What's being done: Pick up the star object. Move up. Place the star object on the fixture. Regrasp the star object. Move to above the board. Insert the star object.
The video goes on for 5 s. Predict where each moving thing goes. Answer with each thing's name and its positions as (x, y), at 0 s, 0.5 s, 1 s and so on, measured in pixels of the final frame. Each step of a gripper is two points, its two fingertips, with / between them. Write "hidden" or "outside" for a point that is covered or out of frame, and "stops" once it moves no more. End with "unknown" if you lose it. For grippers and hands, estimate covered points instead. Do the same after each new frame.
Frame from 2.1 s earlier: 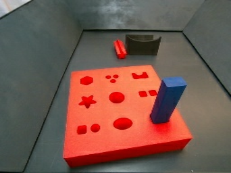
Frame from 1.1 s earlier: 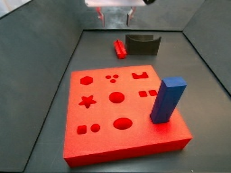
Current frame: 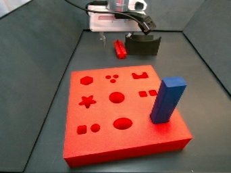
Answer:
red star peg: (120, 49) (116, 51) (112, 53) (111, 54) (111, 53) (111, 45) (112, 31) (115, 24) (118, 17) (129, 17) (141, 19)
gripper: (126, 47)/(107, 47) (117, 49)/(97, 48) (112, 50)/(103, 51) (112, 49)/(103, 50) (112, 50)/(103, 51) (112, 40)/(103, 40) (113, 26)/(103, 27) (113, 9)/(101, 9) (121, 11)/(109, 11) (133, 14)/(122, 14) (144, 16)/(132, 16)

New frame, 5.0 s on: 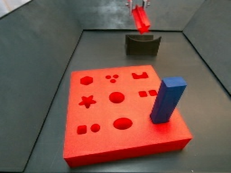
red star peg: (141, 19) (148, 7) (149, 1) (148, 6) (147, 20) (146, 33) (145, 37) stops
gripper: (144, 16)/(132, 16) (149, 5)/(139, 6) (150, 2)/(139, 2) (149, 9)/(138, 9) (147, 28)/(137, 28) (146, 43)/(137, 43) (152, 45)/(133, 44) (155, 30)/(135, 31) (159, 18)/(137, 16) (165, 2)/outside (165, 2)/outside

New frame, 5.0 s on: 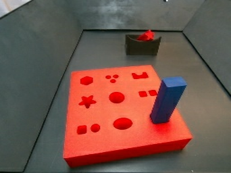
red star peg: (145, 37) (145, 37) (145, 37) (145, 37) (145, 37) (145, 37) (145, 37) (145, 35) (144, 31) (142, 26) (140, 9)
gripper: (165, 2)/outside (164, 1)/outside outside outside outside (156, 14)/(132, 14) (153, 28)/(131, 29) (153, 38)/(132, 39) (148, 39)/(136, 39) (147, 28)/(137, 27) (146, 11)/(136, 9)

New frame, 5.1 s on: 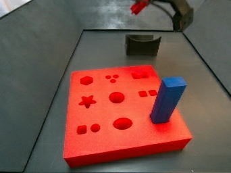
red star peg: (140, 6) hidden hidden hidden hidden (110, 4) (94, 17) (83, 44) (82, 72) (85, 82) (83, 89)
gripper: (146, 7)/(136, 5) outside outside outside outside outside (109, 4)/(86, 1) (92, 45)/(72, 40) (94, 70)/(78, 64) (98, 81)/(82, 75) (93, 83)/(78, 77)

